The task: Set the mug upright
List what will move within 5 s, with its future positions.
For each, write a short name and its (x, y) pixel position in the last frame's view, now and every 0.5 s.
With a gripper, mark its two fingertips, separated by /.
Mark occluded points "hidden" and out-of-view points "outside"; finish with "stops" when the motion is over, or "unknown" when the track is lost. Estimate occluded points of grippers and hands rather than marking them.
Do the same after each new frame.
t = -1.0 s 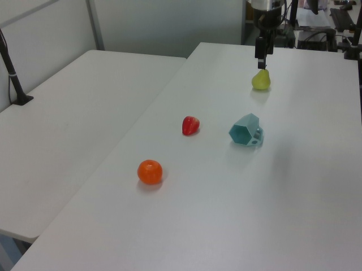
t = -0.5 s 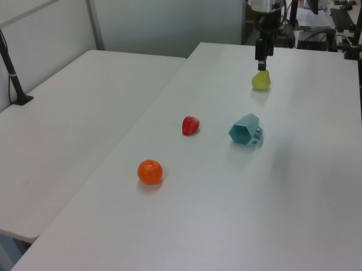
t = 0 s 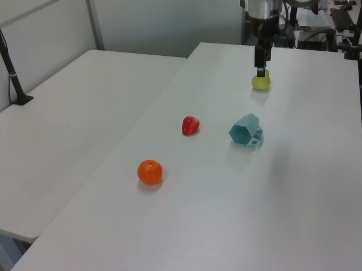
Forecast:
teal hexagonal mug: (247, 130) (247, 130) (247, 130) (247, 131) (247, 130) (248, 125) (248, 115) (244, 118) (236, 132) (231, 143) (228, 143)
gripper: (267, 61)/(261, 76) (258, 80)/(253, 103) (251, 103)/(246, 128) (252, 114)/(244, 138) (253, 117)/(247, 134) (252, 115)/(251, 118) (252, 108)/(251, 110) (252, 109)/(251, 110) (233, 131)/(232, 132) (233, 135)/(232, 138) (237, 127)/(233, 136)

